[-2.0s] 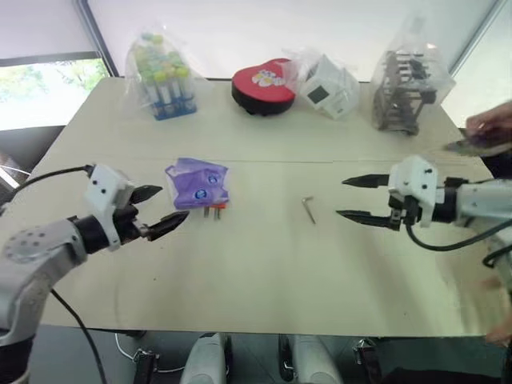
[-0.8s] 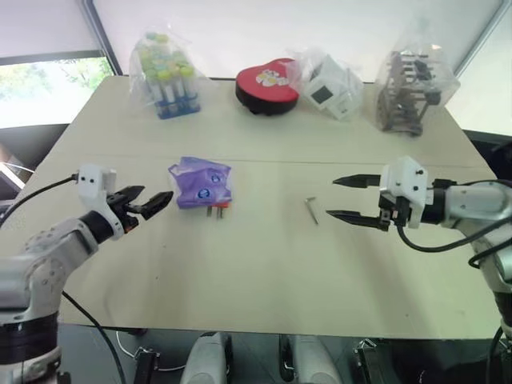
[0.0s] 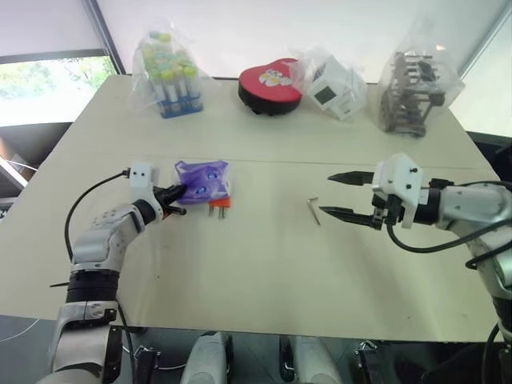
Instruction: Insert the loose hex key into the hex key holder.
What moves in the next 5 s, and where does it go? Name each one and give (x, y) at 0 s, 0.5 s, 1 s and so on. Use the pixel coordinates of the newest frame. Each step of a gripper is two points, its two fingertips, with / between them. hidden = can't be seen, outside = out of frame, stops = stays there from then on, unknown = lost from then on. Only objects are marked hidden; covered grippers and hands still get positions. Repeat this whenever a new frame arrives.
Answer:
purple plastic packet: (202, 182) (100, 166) (69, 175) (58, 182) (58, 182) (58, 182) (55, 184) (51, 187) stops
orange hex key holder: (218, 203) (218, 203) (218, 203) (218, 203) (216, 204) (214, 204) (210, 205) (205, 205) (213, 196) (229, 181) (250, 151)
left gripper: (181, 188)/(187, 186) (85, 175)/(90, 178) (63, 164)/(89, 166) (70, 134)/(132, 134) (106, 166)/(152, 172) (142, 197)/(171, 210) (150, 206)/(175, 221) (148, 208)/(174, 223) (150, 203)/(175, 218) (154, 193)/(179, 209) (170, 175)/(193, 192)
right gripper: (327, 178)/(318, 207) (319, 176)/(311, 206) (315, 176)/(307, 205) (310, 175)/(303, 205) (266, 181)/(263, 208) (223, 188)/(223, 212) (213, 190)/(213, 214) (209, 190)/(207, 214) (218, 183)/(215, 203) (235, 171)/(233, 187) (263, 143)/(256, 158)

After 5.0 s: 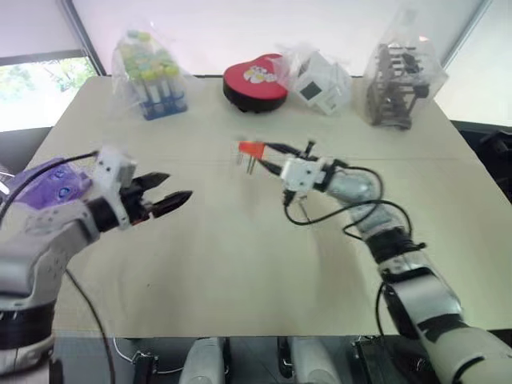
orange hex key holder: (250, 151) (259, 168) (258, 167) (262, 164) (261, 161) (244, 156) (242, 153) (241, 151) (247, 146) (253, 140) (255, 139)
silver hex key: (306, 209) (306, 209) (306, 209) (306, 209) (306, 209) (306, 209) (306, 209) (306, 209) (296, 151) (286, 92) (275, 92)
left gripper: (170, 175)/(193, 192) (231, 150)/(244, 169) (246, 155)/(256, 178) (256, 161)/(265, 167) (257, 161)/(265, 165) (242, 157)/(247, 161) (239, 154)/(245, 158) (238, 152)/(244, 156) (245, 146)/(250, 150) (251, 140)/(256, 144) (253, 139)/(258, 143)
right gripper: (263, 143)/(256, 158) (271, 158)/(270, 175) (270, 156)/(269, 174) (273, 152)/(272, 170) (281, 151)/(277, 171) (310, 155)/(292, 181) (310, 192)/(295, 209) (303, 202)/(304, 208) (296, 143)/(294, 148) (289, 85)/(284, 89) (277, 84)/(273, 87)

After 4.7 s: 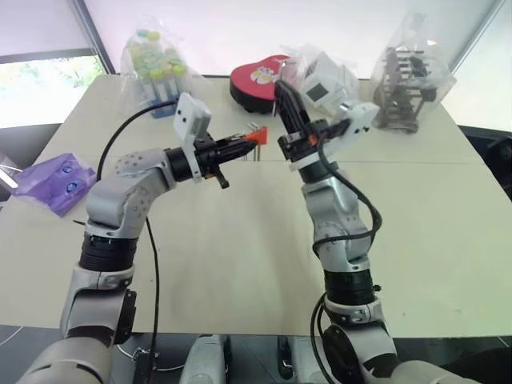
orange hex key holder: (254, 139) (255, 139) (257, 139) (258, 140) (259, 140) (260, 141) (261, 141) (260, 139) (258, 134) (256, 128) (257, 122)
silver hex key: (278, 87) (273, 95) (269, 103) (269, 104) (269, 100) (266, 102) (268, 103) (269, 102) (270, 100) (271, 98) (269, 116)
left gripper: (252, 139)/(258, 143) (253, 139)/(259, 143) (254, 139)/(260, 143) (256, 140)/(261, 144) (256, 140)/(262, 144) (258, 141)/(263, 144) (259, 141)/(265, 144) (258, 138)/(264, 141) (256, 133)/(262, 136) (254, 126)/(261, 130) (255, 121)/(262, 125)
right gripper: (281, 79)/(276, 82) (275, 87)/(270, 91) (271, 95)/(266, 98) (270, 95)/(265, 97) (270, 90)/(265, 92) (268, 91)/(263, 94) (269, 93)/(264, 96) (271, 93)/(265, 95) (273, 91)/(267, 93) (274, 88)/(269, 90) (289, 88)/(267, 90)

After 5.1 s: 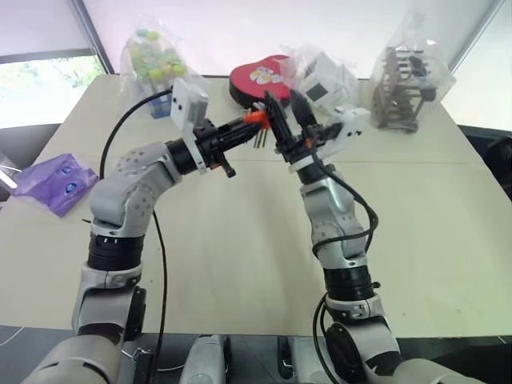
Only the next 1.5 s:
orange hex key holder: (257, 122) (278, 130) (285, 180) (289, 220)
silver hex key: (268, 121) (287, 134) (292, 183) (294, 222)
left gripper: (255, 121)/(262, 125) (275, 129)/(282, 133) (278, 174)/(284, 175) (270, 215)/(277, 217)
right gripper: (292, 89)/(266, 90) (358, 126)/(332, 133) (366, 135)/(339, 141) (366, 138)/(339, 145)

